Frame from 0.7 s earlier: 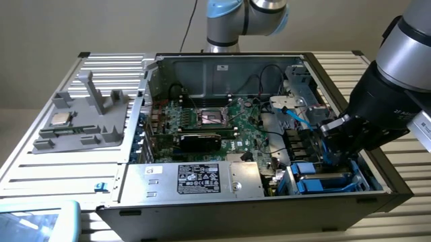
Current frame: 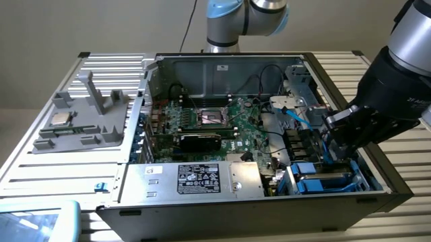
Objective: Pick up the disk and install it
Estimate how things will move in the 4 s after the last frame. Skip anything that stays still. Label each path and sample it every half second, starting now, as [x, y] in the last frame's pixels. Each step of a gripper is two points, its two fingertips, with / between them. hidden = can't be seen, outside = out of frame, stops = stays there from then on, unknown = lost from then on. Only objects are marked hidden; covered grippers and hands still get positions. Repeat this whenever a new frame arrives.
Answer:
gripper: [341, 153]/[341, 153] [337, 154]/[338, 153] [338, 155]/[338, 155] [336, 157]/[336, 157] [334, 160]/[334, 160] [335, 158]/[335, 158] [341, 148]/[342, 148] [347, 139]/[347, 139] [347, 139]/[348, 139]

